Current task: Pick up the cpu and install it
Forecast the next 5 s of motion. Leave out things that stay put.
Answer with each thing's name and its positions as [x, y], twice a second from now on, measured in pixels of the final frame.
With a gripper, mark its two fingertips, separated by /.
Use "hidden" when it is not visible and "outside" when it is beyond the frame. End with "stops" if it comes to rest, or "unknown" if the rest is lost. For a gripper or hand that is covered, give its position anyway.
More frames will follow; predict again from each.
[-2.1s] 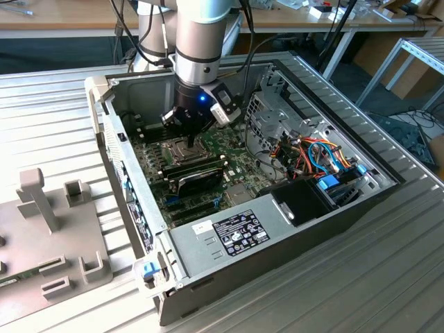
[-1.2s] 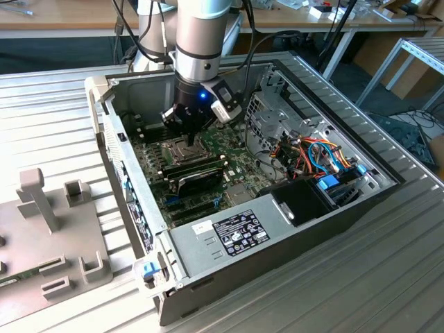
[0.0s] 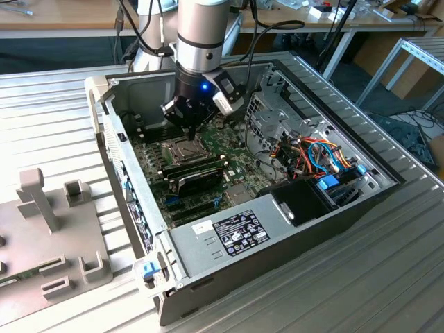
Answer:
gripper: [191, 135]/[191, 135] [191, 135]/[191, 135] [190, 135]/[189, 135] [189, 135]/[189, 135] [189, 135]/[189, 135] [189, 134]/[189, 134] [190, 133]/[189, 133] [192, 136]/[192, 136] [194, 140]/[194, 140] [196, 142]/[195, 142] [196, 143]/[196, 143]

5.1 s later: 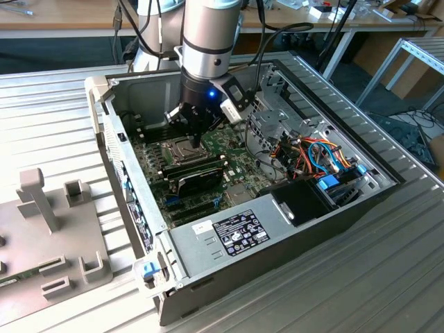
gripper: [196, 143]/[196, 143] [196, 143]/[196, 143] [196, 143]/[196, 143] [195, 144]/[195, 144] [192, 146]/[192, 146] [187, 149]/[187, 149] [186, 150]/[186, 150] [185, 153]/[185, 153] [184, 154]/[184, 154] [181, 155]/[181, 155] [181, 157]/[181, 157]

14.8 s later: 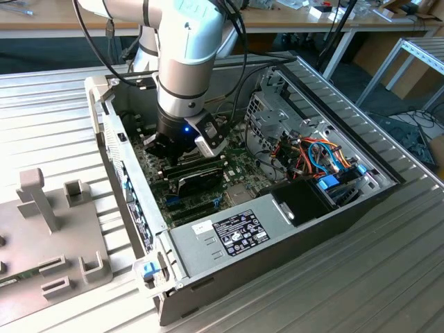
gripper: [174, 161]/[174, 161] [174, 161]/[174, 161] [174, 162]/[174, 162] [175, 162]/[174, 162] [175, 162]/[174, 162] [175, 159]/[175, 159] [175, 157]/[175, 157] [176, 153]/[175, 153] [176, 152]/[175, 152] stops

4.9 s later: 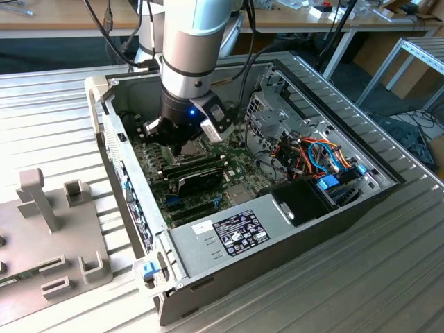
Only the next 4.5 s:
gripper: [177, 150]/[177, 151] [178, 148]/[177, 148] [178, 146]/[178, 146] [177, 142]/[176, 142] [178, 139]/[178, 139] [183, 138]/[183, 139] [186, 140]/[186, 140] [188, 142]/[188, 142] stops

